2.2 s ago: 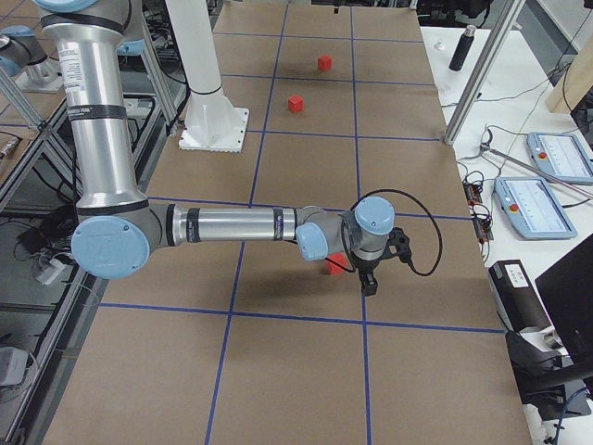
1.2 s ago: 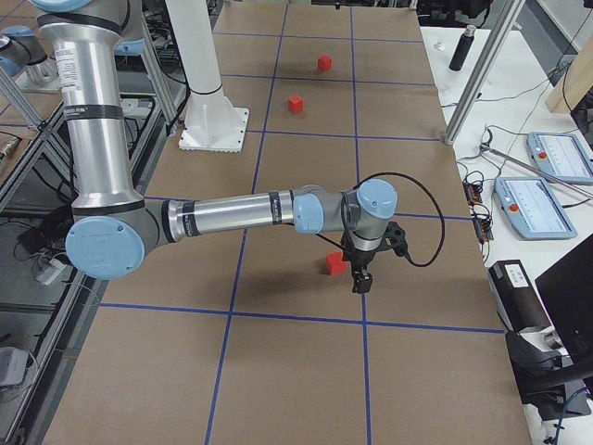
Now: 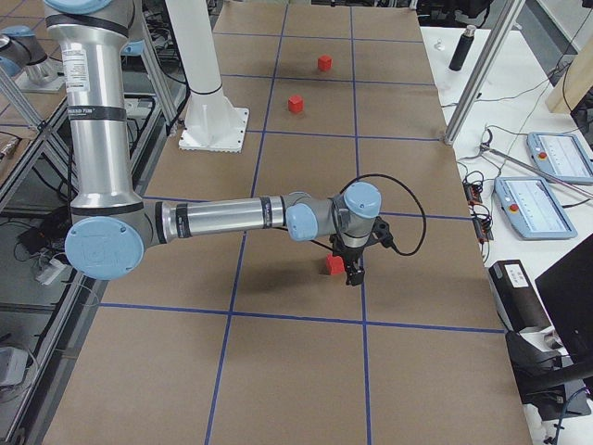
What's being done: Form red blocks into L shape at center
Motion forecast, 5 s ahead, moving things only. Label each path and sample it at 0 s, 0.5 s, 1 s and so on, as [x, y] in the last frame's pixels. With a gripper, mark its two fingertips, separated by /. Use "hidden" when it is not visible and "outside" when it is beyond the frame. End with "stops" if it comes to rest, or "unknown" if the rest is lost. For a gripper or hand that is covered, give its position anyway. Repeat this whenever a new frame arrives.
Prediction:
red block: [335, 264] [335, 264] [335, 264] [335, 264] [336, 258] [343, 223] [349, 188] [347, 166] [342, 150] [337, 134] [334, 130]
robot's right gripper: [336, 257]/[349, 283] [329, 250]/[343, 274] [331, 246]/[342, 269] [331, 251]/[341, 274] [328, 251]/[337, 273] [336, 242]/[342, 256] [349, 188]/[350, 200] [339, 139]/[338, 149] [338, 122]/[336, 131] [336, 123]/[333, 132] [331, 124]/[330, 133]

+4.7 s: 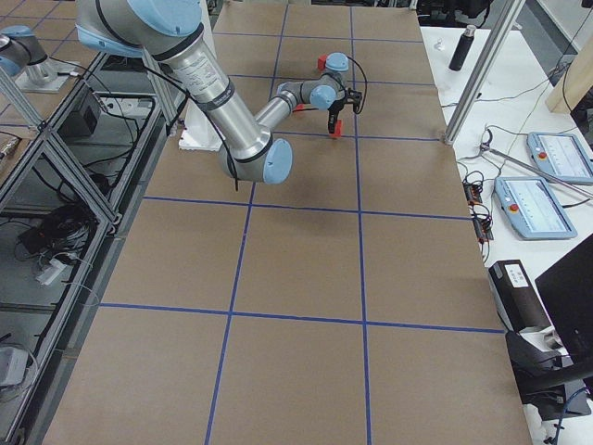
robot's left gripper: outside/[329, 0] outside/[329, 0] outside/[329, 0] outside/[329, 0] outside/[330, 0] outside outside/[338, 0] [322, 23]/[328, 30] [292, 61]/[302, 69] [282, 78]/[294, 87] [283, 90]/[295, 99]
robot's right gripper: [334, 123]/[332, 132] [331, 125]/[329, 133] [329, 126]/[328, 135] [329, 127]/[328, 135] [329, 125]/[327, 137] [330, 119]/[328, 134] [333, 131]/[330, 149] [343, 163]/[343, 184] [347, 181]/[349, 202] [345, 184]/[347, 206] [345, 186]/[347, 208]

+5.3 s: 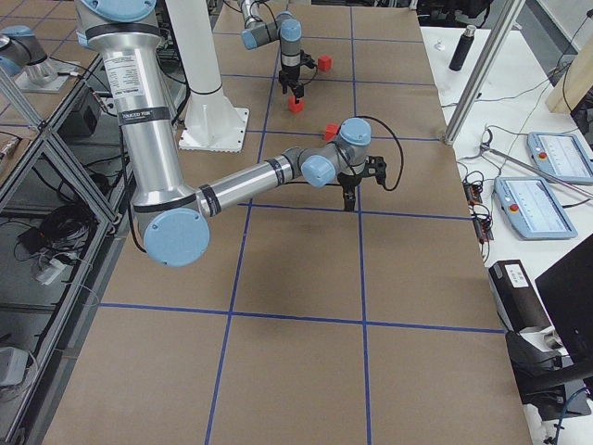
red block: [296, 104] [298, 103] [301, 102] [304, 105] [308, 114] [312, 122] [316, 126] [320, 129] stops
robot's left gripper: [284, 93]/[295, 102] [285, 96]/[296, 106] [292, 100]/[298, 105] [300, 100]/[303, 106] [305, 112]/[303, 119] [310, 118]/[306, 125] [315, 122]/[311, 130] [318, 125]/[315, 132] stops

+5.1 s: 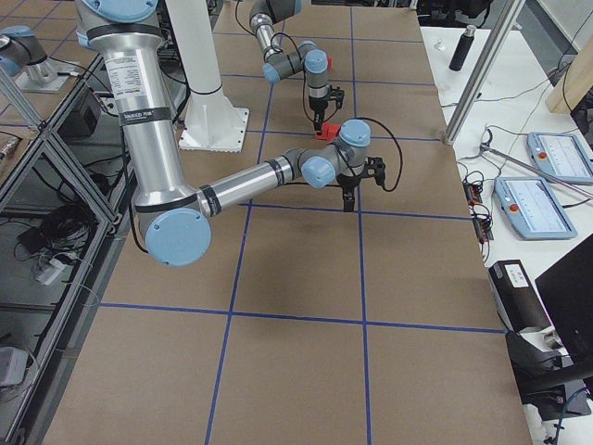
robot's left gripper: [320, 126]/[318, 134] [320, 126]/[318, 134] [321, 126]/[319, 134] [321, 127]/[319, 134] [321, 127]/[319, 135] [322, 124]/[319, 137] [327, 109]/[324, 120] [335, 70]/[334, 80] [329, 43]/[334, 53] [328, 45]/[339, 53] [325, 49]/[337, 57]

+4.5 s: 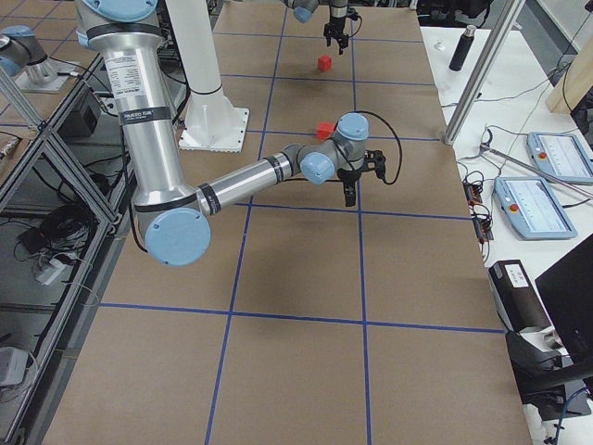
red block: [324, 63] [324, 63] [324, 63] [324, 63] [328, 64] [338, 67] [344, 74] [341, 95] [338, 117] [338, 122] [338, 122]
robot's left gripper: [328, 45]/[339, 53] [324, 49]/[336, 57] [321, 52]/[332, 60] [317, 53]/[328, 61] [318, 57]/[327, 64] [333, 63]/[340, 68] [339, 70]/[348, 74] [336, 100]/[347, 104] [331, 119]/[342, 122] stops

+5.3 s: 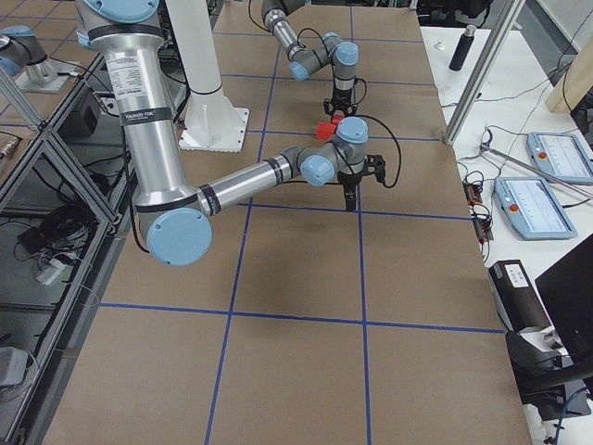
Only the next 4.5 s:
robot's left gripper: [331, 121]/[342, 124] [330, 123]/[341, 125] [328, 122]/[343, 125] [326, 120]/[346, 124] [327, 115]/[347, 119] [324, 111]/[343, 115] [321, 112]/[340, 116] [319, 113]/[338, 117] stops

